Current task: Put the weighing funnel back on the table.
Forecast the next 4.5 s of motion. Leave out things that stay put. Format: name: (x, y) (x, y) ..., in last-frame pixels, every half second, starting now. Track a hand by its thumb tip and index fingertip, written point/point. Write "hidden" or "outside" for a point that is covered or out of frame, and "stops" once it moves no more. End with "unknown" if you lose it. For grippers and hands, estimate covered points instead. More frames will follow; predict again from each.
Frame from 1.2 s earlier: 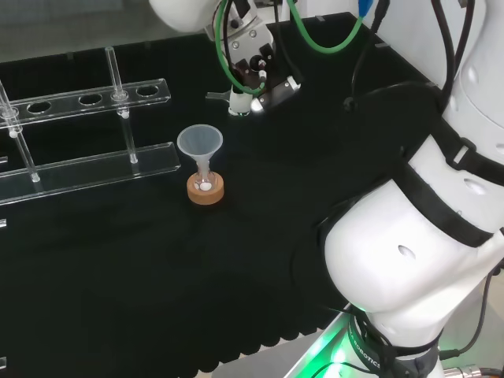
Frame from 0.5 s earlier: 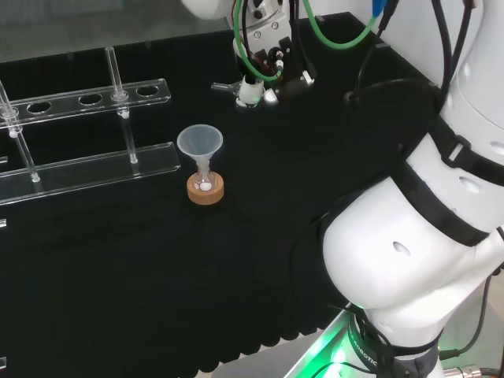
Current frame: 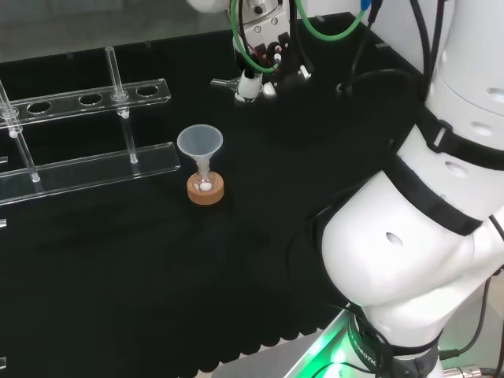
clear glass weighing funnel: (236, 87) (235, 95) (234, 102) (233, 112) (231, 125) (226, 135) (223, 140) (224, 143) (228, 144) (232, 146)
five-fingered robot hand: (243, 99)/(245, 85) (242, 105)/(243, 92) (240, 110)/(242, 99) (238, 118)/(240, 107) (235, 130)/(237, 120) (231, 140)/(233, 130) (228, 145)/(230, 135) (229, 146)/(232, 136) (232, 142)/(235, 129) (234, 137)/(239, 122)

